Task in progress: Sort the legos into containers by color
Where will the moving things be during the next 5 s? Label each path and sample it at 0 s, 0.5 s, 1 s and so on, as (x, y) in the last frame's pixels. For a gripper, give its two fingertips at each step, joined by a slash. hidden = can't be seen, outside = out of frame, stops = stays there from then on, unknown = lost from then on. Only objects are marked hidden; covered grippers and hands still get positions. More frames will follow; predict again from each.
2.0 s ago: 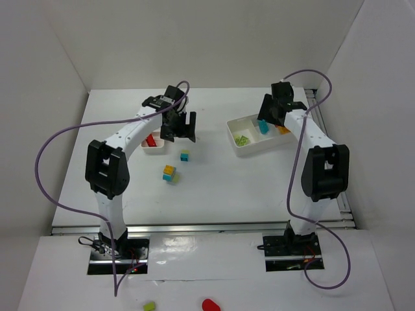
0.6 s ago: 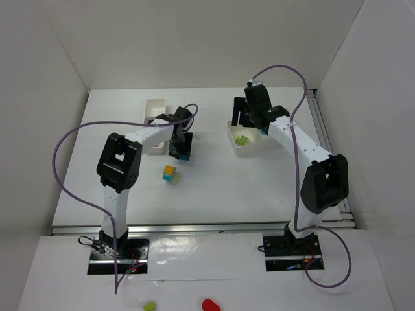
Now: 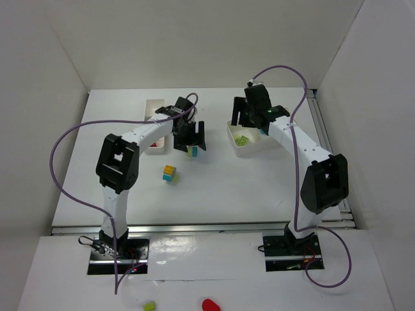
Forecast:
small teal brick: (195, 152) (195, 152) (196, 155) hidden hidden hidden hidden hidden (202, 141) (207, 136) (210, 132)
small lime brick: (190, 151) (190, 151) (191, 155) hidden (197, 155) (197, 156) (197, 156) (196, 156) hidden hidden (207, 137)
robot's left gripper: (187, 151)/(204, 149) (187, 142)/(202, 143) (187, 156)/(202, 157) (186, 156)/(203, 161) (198, 153)/(215, 159) (188, 153)/(205, 156) (191, 155)/(202, 157) (192, 156)/(201, 158) (198, 150)/(204, 151) (205, 140)/(209, 141) (204, 139)/(208, 140)
robot's right gripper: (233, 121)/(250, 123) (232, 122)/(248, 124) (231, 123)/(248, 124) (230, 124)/(247, 125) (231, 128)/(248, 129) (231, 128)/(248, 129) (231, 128)/(248, 129) (231, 128)/(248, 129) (227, 125)/(242, 127) (208, 127)/(220, 133) (204, 129)/(210, 133)

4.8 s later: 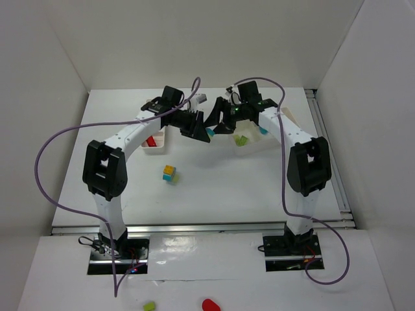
small teal brick: (210, 133) (211, 131) (232, 123) (256, 121) (262, 137) stops
small lime brick: (207, 137) hidden hidden hidden (237, 135) stops
orange square brick: (169, 170) (169, 170) (169, 170) (169, 170) (169, 170) (169, 170) (169, 170) (169, 170) (174, 158) (184, 131) (188, 130)
rounded teal printed brick: (169, 175) (169, 175) (169, 175) (169, 175) (169, 175) (169, 175) (169, 175) (170, 175) (176, 161) (191, 132) (196, 130)
lime square brick: (174, 178) (174, 178) (174, 178) (174, 178) (174, 178) (174, 178) (174, 178) (176, 178) (183, 164) (200, 134) (204, 133)
robot's left gripper: (205, 139)/(209, 141) (203, 138)/(207, 140) (201, 133)/(205, 135) (236, 133)/(242, 134) (234, 131)/(245, 131) (216, 129)/(229, 130) (162, 160)/(183, 163) (158, 168)/(174, 170) (170, 159)/(177, 160) (184, 127)/(188, 126) (187, 129)/(190, 126)
robot's right gripper: (202, 127)/(211, 133) (205, 129)/(210, 133) (234, 109)/(241, 113) (262, 114)/(269, 118) (262, 116)/(279, 125) (264, 114)/(283, 122) (242, 120)/(261, 125) (242, 121)/(261, 125) (240, 121)/(259, 125) (217, 125)/(233, 127) (203, 128)/(214, 130)

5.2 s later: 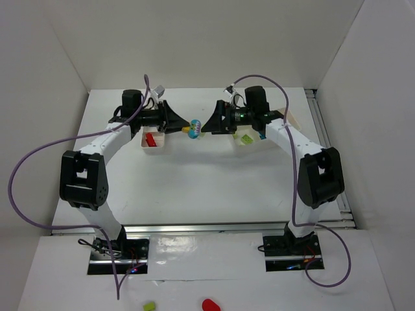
orange square brick: (185, 130) (185, 125) (185, 125) (184, 126) (198, 151) (194, 162) stops
rounded teal printed brick: (195, 129) (195, 124) (197, 125) (210, 129) (219, 129) (221, 129) (218, 129) (218, 129) (218, 130) (215, 130) (207, 126)
robot's left gripper: (186, 128)/(188, 125) (187, 124)/(188, 121) (187, 124)/(188, 122) (184, 125)/(185, 122) (198, 146)/(203, 145) (185, 155)/(200, 154) (201, 139)/(208, 133) (213, 136)/(217, 131) (214, 135)/(219, 129) (217, 131)/(218, 130) (208, 128)/(210, 126)
robot's right gripper: (201, 130)/(211, 132) (197, 129)/(203, 133) (198, 130)/(200, 133) (211, 134)/(216, 137) (221, 133)/(228, 136) (223, 133)/(230, 136) (220, 134)/(226, 136) (219, 134)/(225, 136) (219, 135)/(225, 137) (219, 135)/(225, 136) (230, 130)/(239, 132)

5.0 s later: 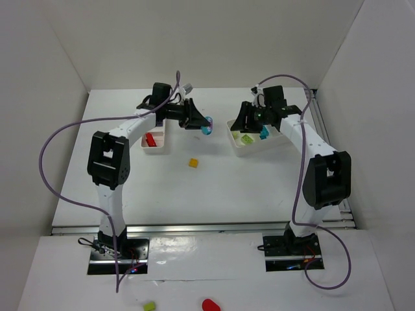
small teal brick: (263, 137) (263, 137) (263, 137) hidden (261, 138) (248, 138) (236, 138) (228, 138) stops
small lime brick: (235, 134) (235, 134) (235, 134) (235, 135) (233, 135) (221, 132) (211, 130) (204, 127) stops
rounded teal printed brick: (207, 126) (214, 120) (232, 114) (209, 109) (193, 103) (181, 102) (181, 102) (204, 108) (224, 120) (226, 129) (224, 130)
lime square brick: hidden (238, 139) (237, 141) (237, 142) (235, 142) (222, 138) (210, 135) (203, 133) (200, 133) (200, 133) hidden
large white divided tray: (263, 132) (263, 132) (263, 132) (263, 133) (261, 133) (248, 133) (236, 133) (228, 132) stops
robot's left gripper: (207, 128)/(209, 126) (214, 122)/(216, 120) (232, 117)/(234, 115) (216, 117)/(218, 115) (195, 107)/(197, 105) (180, 105)/(183, 102) (172, 105)/(174, 103) (193, 107)/(196, 105) (219, 118)/(226, 116) (210, 119)/(224, 117) (181, 166)/(200, 172)
robot's right gripper: (232, 129)/(240, 131) (236, 125)/(252, 129) (250, 118)/(266, 121) (246, 131)/(261, 137) (226, 131)/(242, 134) (203, 136)/(218, 138) (184, 120)/(196, 123) (235, 95)/(249, 101) (262, 110)/(279, 118) (260, 113)/(277, 121) (253, 120)/(269, 127)

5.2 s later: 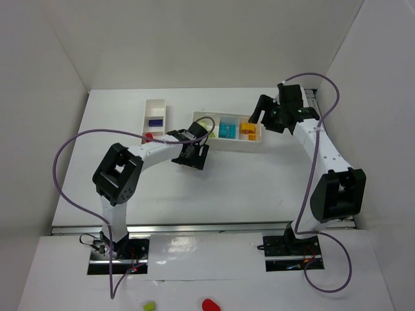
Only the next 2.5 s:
orange square brick: hidden (200, 161) (238, 134) (245, 128) stops
robot's left gripper: (181, 163)/(199, 168) (193, 160)/(198, 161) (240, 128)/(245, 129) (241, 126)/(245, 126) (242, 124)/(257, 126) (211, 99)/(229, 101)
robot's right gripper: (250, 121)/(266, 127) (252, 121)/(269, 127) (273, 121)/(292, 131) (287, 127)/(308, 138) (282, 128)/(303, 138) (284, 130)/(305, 142)

